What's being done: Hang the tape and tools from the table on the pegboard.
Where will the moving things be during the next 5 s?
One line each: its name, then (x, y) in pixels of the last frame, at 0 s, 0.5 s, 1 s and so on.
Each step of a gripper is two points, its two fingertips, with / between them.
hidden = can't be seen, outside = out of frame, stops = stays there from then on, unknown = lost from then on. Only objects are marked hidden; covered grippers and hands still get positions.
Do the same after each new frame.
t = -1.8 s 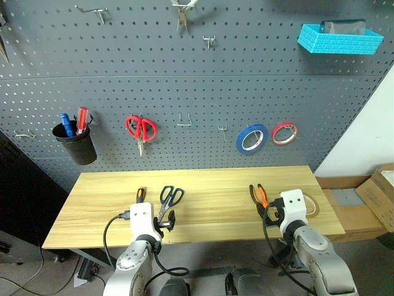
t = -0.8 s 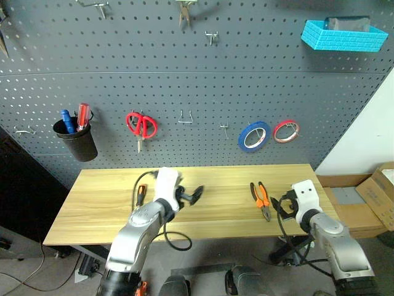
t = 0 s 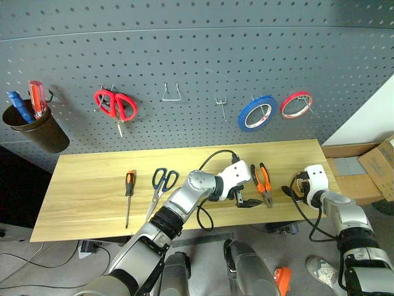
yellow tape roll: (307, 184) (309, 182) (296, 178) (256, 155) (229, 140) (225, 136) (223, 131) (222, 126) (223, 121) (225, 119) (229, 119)
orange and black pliers: (263, 184) (263, 183) (261, 184) (259, 193) (262, 200) (265, 198) (264, 191) (262, 184) (263, 181) (249, 178) (218, 163)
blue-handled scissors: (161, 189) (161, 188) (160, 191) hidden (172, 199) (171, 197) (169, 194) (167, 192) (164, 190) stops
orange and black screwdriver: (129, 197) (129, 195) (128, 199) (131, 205) (138, 206) (140, 204) (138, 202) (136, 199) (133, 198) (132, 197) (134, 195)
left gripper: (248, 179)/(263, 202) (248, 178)/(263, 200) (236, 173)/(249, 196) (203, 162)/(222, 176) (179, 149)/(203, 156) (179, 156)/(200, 166) (184, 175)/(201, 192) (189, 194)/(201, 218) (190, 200)/(203, 225) (192, 205)/(210, 228) (187, 200)/(211, 216)
right gripper: (281, 187)/(304, 179) (295, 183)/(308, 178) (282, 187)/(289, 183) (243, 172)/(247, 166) (219, 158)/(224, 152) (224, 163)/(233, 156) (237, 173)/(251, 165) (249, 184)/(268, 175) (253, 184)/(268, 176) (240, 184)/(254, 174) (209, 170)/(225, 157)

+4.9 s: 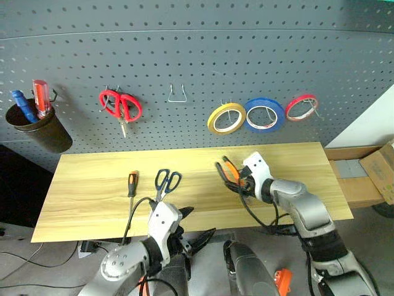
yellow tape roll: (227, 118) (236, 122) (241, 124) (243, 122) (242, 119) (246, 118) (242, 116) (236, 113) (236, 113) (239, 115) (240, 123)
orange and black pliers: (235, 176) (176, 100) (182, 75) (189, 62) (196, 73) (199, 82) (196, 81) (190, 78) (192, 78) (195, 80) (200, 90)
blue-handled scissors: (163, 189) (172, 188) (174, 189) (175, 188) (175, 185) (176, 183) (175, 183) (171, 183) (170, 183) (170, 183) (157, 160)
orange and black screwdriver: (131, 197) (142, 194) (144, 194) (144, 193) (144, 190) (145, 188) (144, 188) (140, 188) (140, 188) (142, 188) (146, 193)
left gripper: (194, 208)/(216, 229) (167, 165)/(195, 172) (161, 132)/(190, 135) (160, 113)/(189, 115) (162, 115)/(191, 118) (156, 128)/(185, 133) (149, 174)/(175, 177) (151, 190)/(171, 195) (155, 194)/(169, 198) (160, 197)/(166, 199) (150, 179)/(155, 180)
right gripper: (226, 183)/(241, 171) (163, 109)/(187, 94) (170, 85)/(193, 71) (178, 73)/(200, 59) (184, 86)/(207, 76) (198, 107)/(224, 95) (202, 181)/(216, 155) (202, 223)/(209, 191) (204, 219)/(212, 189) (206, 208)/(217, 180) (203, 184)/(219, 161)

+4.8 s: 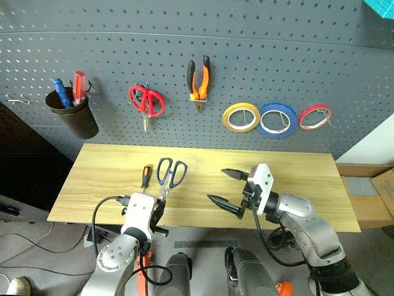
yellow tape roll: (241, 117) (239, 132) (239, 136) (239, 137) (235, 133) (231, 128) (239, 110) (240, 105) (238, 104) stops
orange and black pliers: (199, 83) (202, 102) (203, 108) (203, 109) (198, 104) (191, 99) (191, 72) (191, 67) (187, 66) (185, 66) (184, 66)
blue-handled scissors: (169, 181) (140, 128) (145, 122) (153, 130) (152, 129) (150, 125) (135, 104) (130, 99) (125, 100) (126, 100) (122, 100)
orange and black screwdriver: (144, 189) (148, 198) (149, 200) (149, 202) (146, 200) (143, 197) (139, 186) (139, 179) (136, 178) (133, 179) (132, 178)
left gripper: (161, 197)/(165, 199) (135, 152)/(141, 152) (141, 145)/(148, 145) (151, 152)/(158, 152) (141, 170)/(158, 171) (127, 190)/(156, 192) (110, 166)/(134, 168) (125, 159)/(146, 164) (133, 147)/(153, 154) (140, 158)/(157, 167) (142, 160)/(155, 169)
right gripper: (207, 195)/(221, 170) (197, 168)/(215, 146) (198, 158)/(216, 138) (204, 154)/(223, 137) (203, 170)/(221, 151) (199, 191)/(214, 168) (160, 186)/(175, 158) (167, 180)/(182, 155) (166, 177)/(182, 153) (169, 172)/(186, 149) (171, 169)/(188, 147)

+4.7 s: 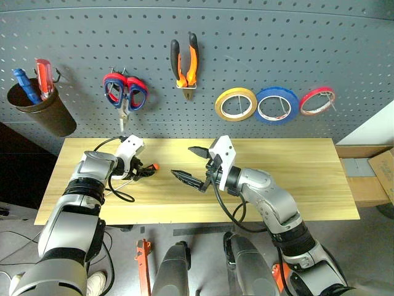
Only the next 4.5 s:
yellow tape roll: (236, 104) (235, 104) (234, 104) (234, 104) (233, 104) (231, 106) (241, 115) (252, 125) (245, 123) (244, 123)
orange and black pliers: (185, 66) (183, 66) (182, 66) (182, 66) (182, 66) (180, 69) (199, 80) (217, 90) (207, 89) (204, 90)
blue-handled scissors: (124, 100) (121, 100) (121, 101) (124, 100) (126, 100) (126, 102) (146, 106) (166, 110) (159, 112) (154, 112)
orange and black screwdriver: (133, 179) (131, 178) (130, 178) (130, 178) (133, 180) (137, 186) hidden hidden (71, 52) (89, 86)
left gripper: (142, 160)/(156, 170) (142, 160)/(153, 169) (141, 161)/(153, 169) (139, 165)/(152, 176) (139, 169)/(147, 179) (142, 176)/(147, 181) outside outside (66, 41)/(73, 41) (73, 73)/(91, 71)
right gripper: (171, 170)/(188, 148) (172, 167)/(189, 146) (172, 166)/(189, 145) (172, 166)/(189, 145) (172, 165)/(189, 144) (170, 163)/(188, 141) (159, 142)/(181, 119) (148, 121)/(173, 97) (154, 126)/(178, 102) (158, 131)/(181, 107)

